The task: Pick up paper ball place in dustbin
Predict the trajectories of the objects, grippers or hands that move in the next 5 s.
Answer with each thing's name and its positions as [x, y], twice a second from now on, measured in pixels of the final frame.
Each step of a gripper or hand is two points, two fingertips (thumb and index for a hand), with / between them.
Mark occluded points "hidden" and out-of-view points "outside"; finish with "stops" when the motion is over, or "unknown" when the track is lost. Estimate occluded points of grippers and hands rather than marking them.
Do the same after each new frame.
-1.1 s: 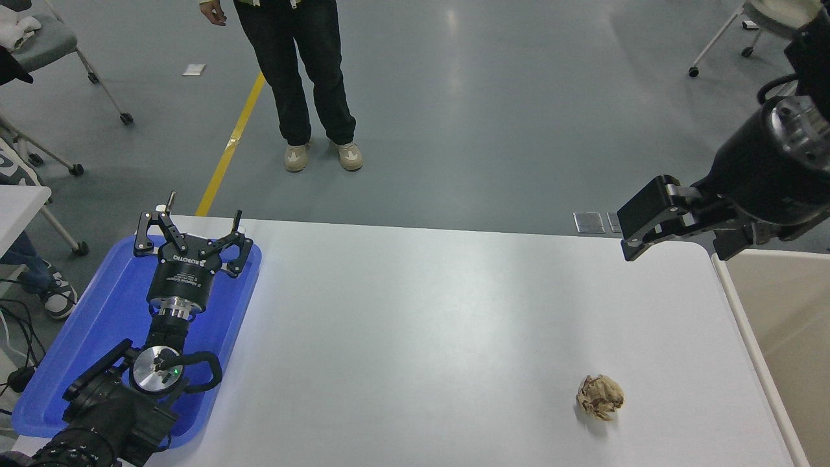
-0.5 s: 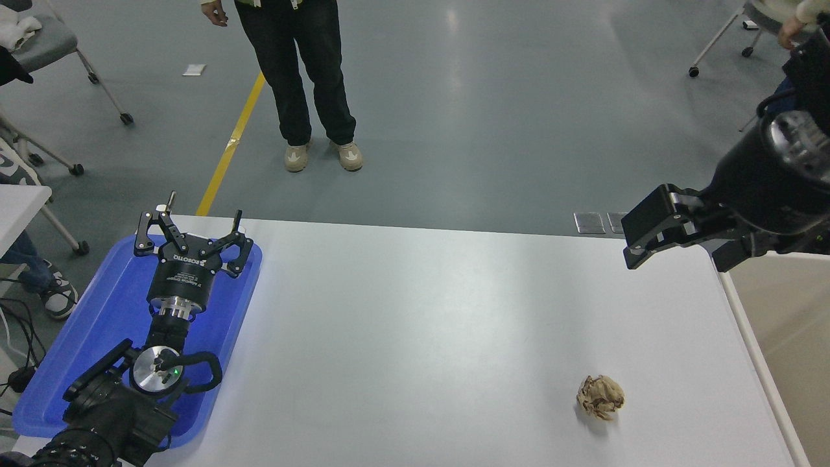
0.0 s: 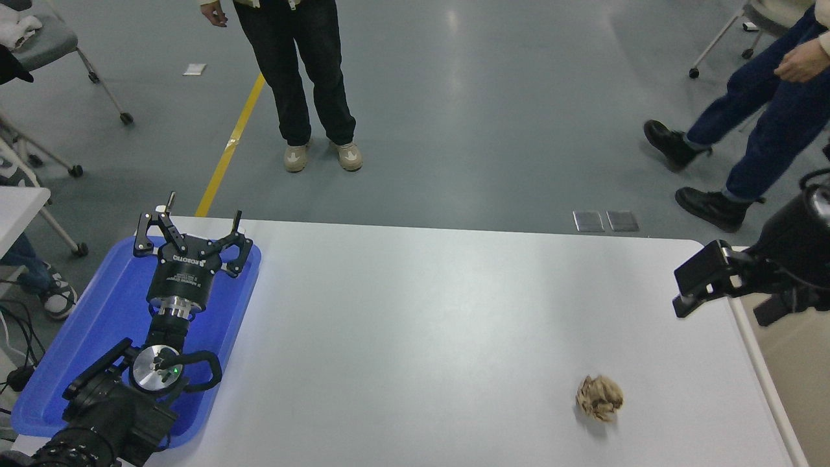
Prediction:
crumpled brown paper ball: [600, 397] [600, 397] [600, 397] [597, 397] [585, 395] [602, 387] [683, 353] [748, 305] [788, 287] hidden [827, 359]
human hand on the right: [776, 70]/[782, 79] [758, 17]/[762, 24] [743, 64]/[741, 77] [660, 24]/[664, 34] [634, 43]/[639, 53] outside outside outside outside outside outside
robot's right gripper: [682, 317]/[757, 326] [636, 370]/[692, 376] [593, 386]/[641, 389] [576, 390]/[617, 393] [584, 394]/[584, 394] [602, 387]/[602, 387] [685, 358]/[685, 358] [760, 297]/[760, 297] [820, 272]/[820, 272] outside outside

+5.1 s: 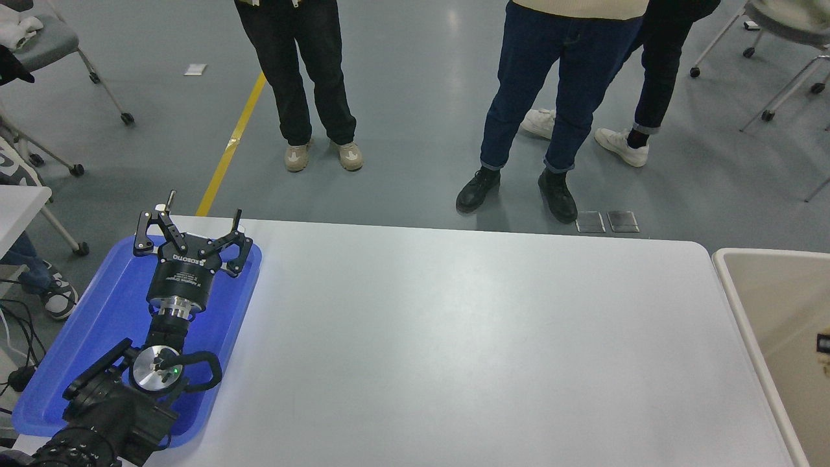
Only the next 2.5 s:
crumpled brown paper ball: [827, 359] [793, 368] hidden hidden hidden hidden
robot's right gripper: outside [777, 363]/outside [767, 350]/[826, 374] [742, 256]/[780, 291] [708, 159]/[707, 206] [661, 118]/[614, 160]

